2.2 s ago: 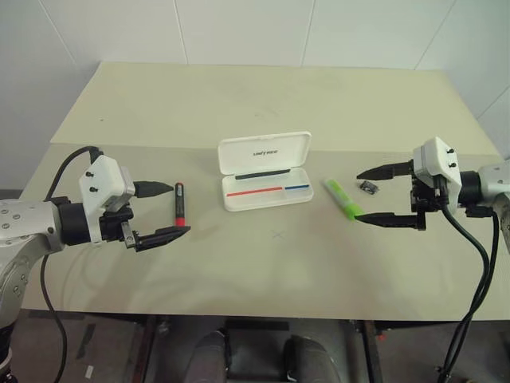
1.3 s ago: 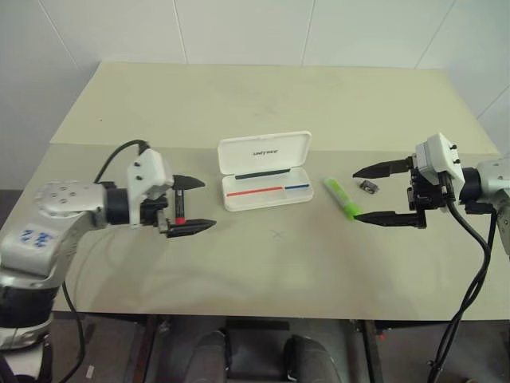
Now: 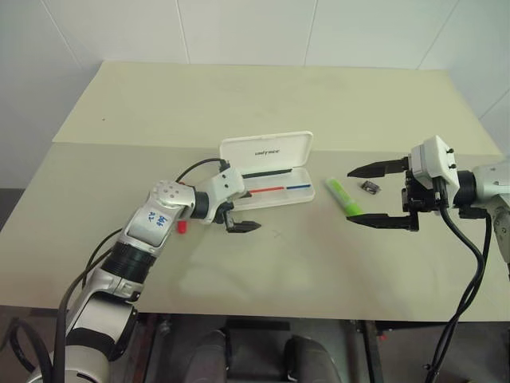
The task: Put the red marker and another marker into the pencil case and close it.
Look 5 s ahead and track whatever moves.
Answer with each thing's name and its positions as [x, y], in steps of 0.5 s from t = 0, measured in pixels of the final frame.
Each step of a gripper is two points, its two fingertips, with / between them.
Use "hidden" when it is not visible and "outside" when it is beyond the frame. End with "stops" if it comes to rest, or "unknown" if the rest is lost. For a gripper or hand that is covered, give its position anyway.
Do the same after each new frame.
white pencil case: [266, 172] [266, 172] [267, 171] [278, 204] [282, 226] [281, 223] [281, 222] [280, 226] stops
left gripper: [252, 195]/[261, 226] [255, 194]/[265, 224] [256, 201]/[260, 214] [257, 236]/[258, 242] [257, 257]/[258, 266] [256, 250]/[256, 274] [224, 213]/[229, 254] [170, 166]/[192, 195] [161, 173]/[192, 181] [166, 197]/[195, 199] [176, 197]/[200, 199]
right gripper: [347, 175]/[346, 218] [349, 172]/[345, 214] [348, 170]/[344, 212] [355, 168]/[351, 210] [361, 167]/[357, 208] [363, 167]/[358, 207] [362, 164]/[357, 205] [354, 161]/[354, 205] [349, 159]/[351, 209] stops

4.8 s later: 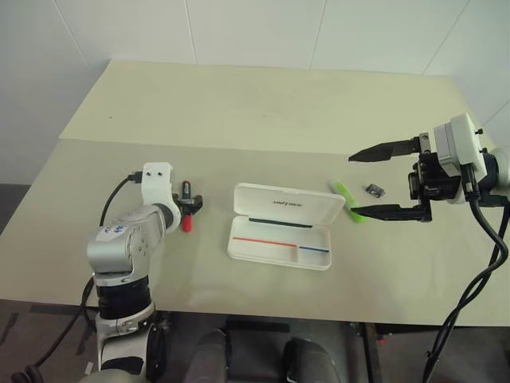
red and black marker: [186, 207] [190, 206] [178, 205] [209, 206] [256, 220] [275, 223] [275, 236] [273, 237] [275, 238] [271, 238] [269, 238]
green highlighter: [349, 201] [353, 203] [355, 203] [347, 201] [347, 201] [347, 201] [347, 201] [344, 199] [347, 201] [343, 199] [334, 199]
small dark eraser: [375, 191] [379, 192] [382, 194] [374, 189] [374, 189] [374, 189] [373, 189] [370, 188] [374, 189] [367, 188] [365, 186]
left gripper: [173, 197]/[201, 199] [181, 196]/[198, 198] [178, 195]/[188, 196] [222, 193]/[227, 207] [269, 218]/[269, 225] [289, 220]/[289, 228] [289, 222]/[290, 238] [275, 190]/[280, 234] [226, 156]/[244, 199] [248, 141]/[269, 183] [273, 136]/[292, 171]
right gripper: [348, 160]/[350, 209] [344, 159]/[344, 209] [339, 156]/[339, 207] [340, 158]/[343, 210] [350, 158]/[350, 211] [350, 157]/[348, 210] [355, 163]/[351, 212] [375, 178]/[363, 211] [364, 189]/[349, 215] [351, 200]/[337, 217] [345, 201]/[335, 211]

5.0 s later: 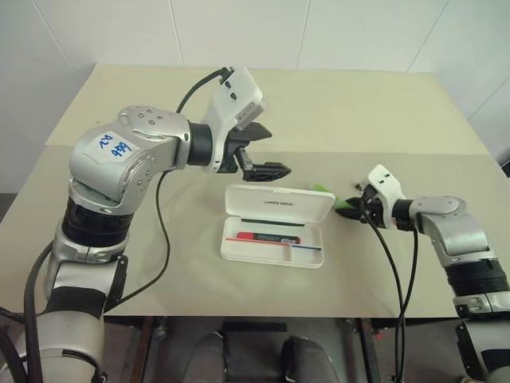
white pencil case: [276, 226] [276, 226] [276, 226] [276, 226] [271, 226] stops
green highlighter: [334, 199] [343, 140] [283, 215] [257, 247] [255, 243] [255, 250] stops
small dark eraser: [365, 186] [365, 186] hidden [363, 185] [359, 184] [359, 184] [359, 184] [355, 180] [354, 179] [364, 133] [345, 172]
left gripper: [273, 136]/[292, 171] [229, 151]/[238, 195] [198, 216]/[195, 263] [200, 227]/[198, 272] [199, 226]/[198, 272] [201, 228]/[200, 274] [228, 116]/[233, 165] [256, 120]/[252, 162] [261, 132]/[255, 173] [247, 132]/[242, 175] [226, 170]/[220, 219]
right gripper: [345, 201]/[335, 211] [358, 143]/[348, 159] [298, 210]/[298, 231] [269, 238]/[270, 255] [267, 234]/[267, 251] [264, 221]/[269, 261] [341, 162]/[328, 191] [364, 162]/[345, 183] [357, 171]/[347, 182] [362, 128]/[356, 138] [342, 166]/[339, 180]

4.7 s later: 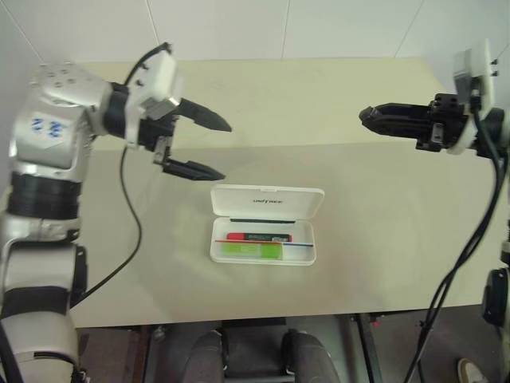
white pencil case: [265, 225] [271, 224] [273, 224] [273, 224] [275, 225] [277, 225] [277, 225] [277, 231] [277, 239] [274, 240] [270, 241]
red and black marker: [259, 238] [264, 237] [266, 237] [266, 237] [268, 237] [270, 237] [270, 237] [270, 237] [270, 237] hidden hidden
green highlighter: [250, 251] [255, 249] [257, 249] [257, 249] [259, 249] [261, 250] [261, 250] [261, 250] [261, 250] hidden hidden
small dark eraser: [370, 116] [328, 210] [308, 250] [307, 251] [312, 251] [314, 252] [315, 253] [315, 253] [315, 253] hidden hidden
left gripper: [232, 130]/[226, 178] [222, 196]/[216, 246] [216, 227]/[212, 276] [215, 231]/[213, 279] [212, 175]/[215, 226] [214, 102]/[222, 141] [237, 131]/[237, 135] [240, 170]/[239, 174] [241, 207]/[240, 211] [222, 195]/[223, 203] [203, 183]/[207, 196]
right gripper: [369, 109]/[362, 123] [325, 204]/[323, 217] [303, 244]/[304, 257] [298, 240]/[300, 263] [312, 218]/[316, 257] [341, 177]/[342, 221] [352, 128]/[345, 179] [358, 131]/[350, 181] [363, 133]/[355, 183] [361, 142]/[353, 188] [358, 151]/[351, 193]

